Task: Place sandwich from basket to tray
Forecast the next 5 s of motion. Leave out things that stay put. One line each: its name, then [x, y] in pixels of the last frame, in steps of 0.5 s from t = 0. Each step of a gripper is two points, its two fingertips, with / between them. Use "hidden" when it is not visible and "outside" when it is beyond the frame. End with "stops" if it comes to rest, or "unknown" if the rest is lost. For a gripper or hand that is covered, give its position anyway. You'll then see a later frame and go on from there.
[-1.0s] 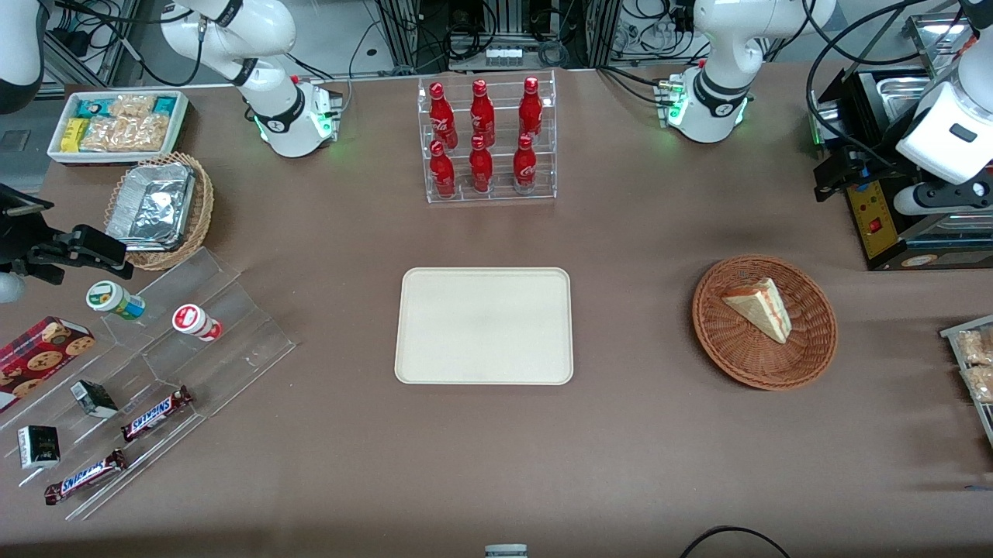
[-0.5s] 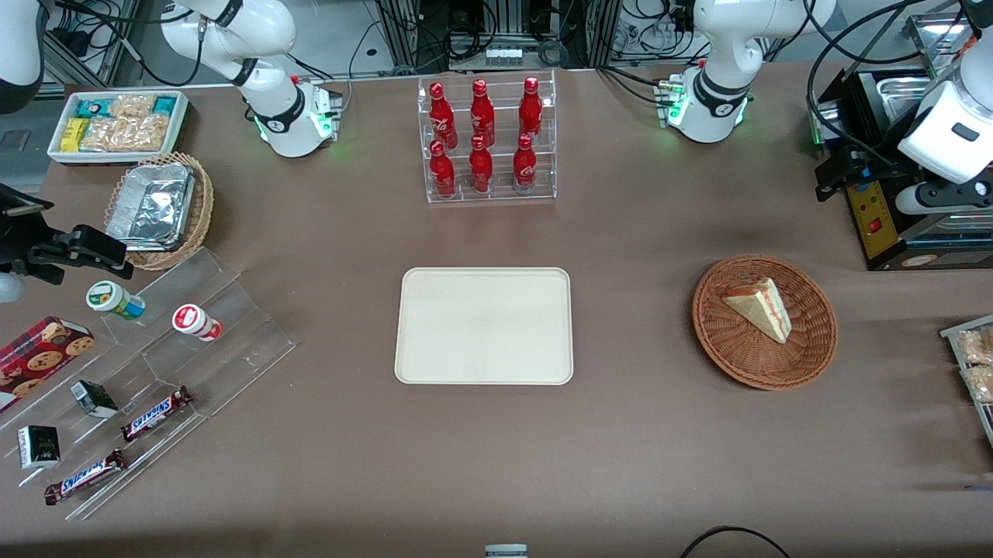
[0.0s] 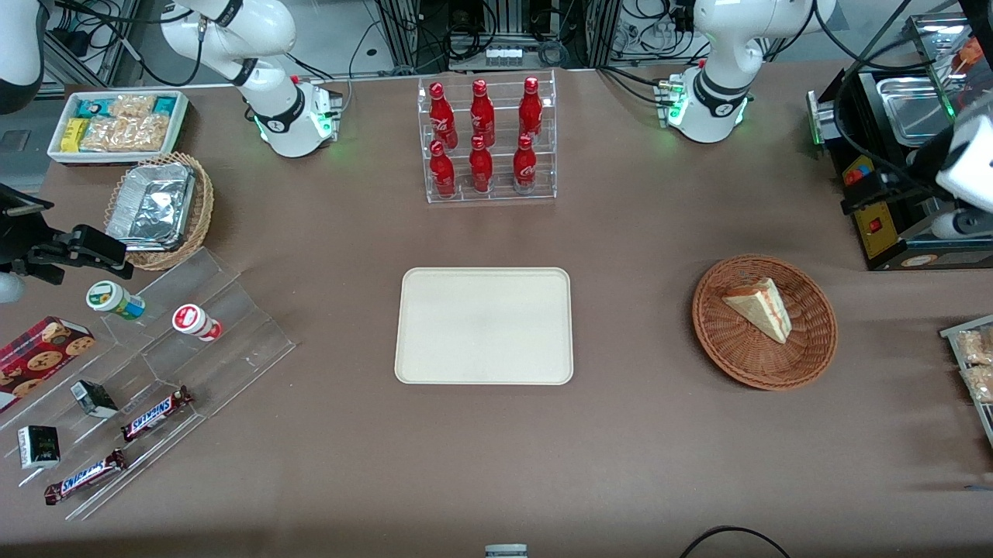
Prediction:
triangular sandwich: [760, 307] [760, 307] [760, 307] [760, 307] [760, 307] [760, 307] [761, 304] [772, 302] [720, 318] [622, 322] hidden
gripper: [848, 209]/[909, 199] [849, 259]/[899, 237] [825, 298]/[860, 267] [797, 316]/[819, 282] [774, 324]/[791, 290] [759, 323]/[777, 289] [752, 313]/[765, 293] [767, 307]/[779, 292] [723, 321]/[740, 308] [616, 327]/[633, 320] [539, 312]/[557, 310]

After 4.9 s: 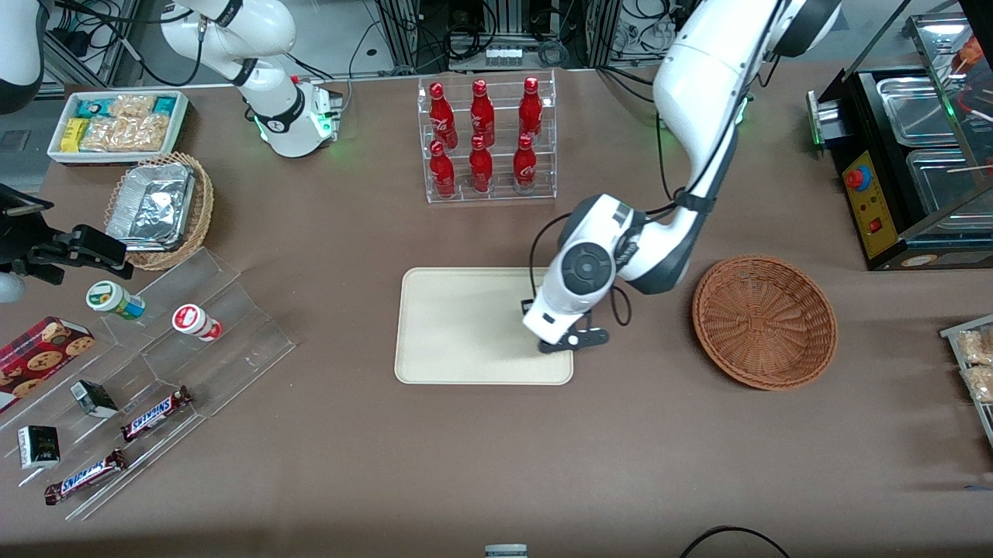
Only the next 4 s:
gripper: [545, 313]/[563, 310] [520, 313]/[537, 313] [521, 318]/[540, 318] [515, 326]/[549, 325] [602, 336]/[650, 321] [770, 292]/[821, 276] [807, 222]/[869, 211] [817, 204]/[883, 199] [818, 209]/[885, 205]

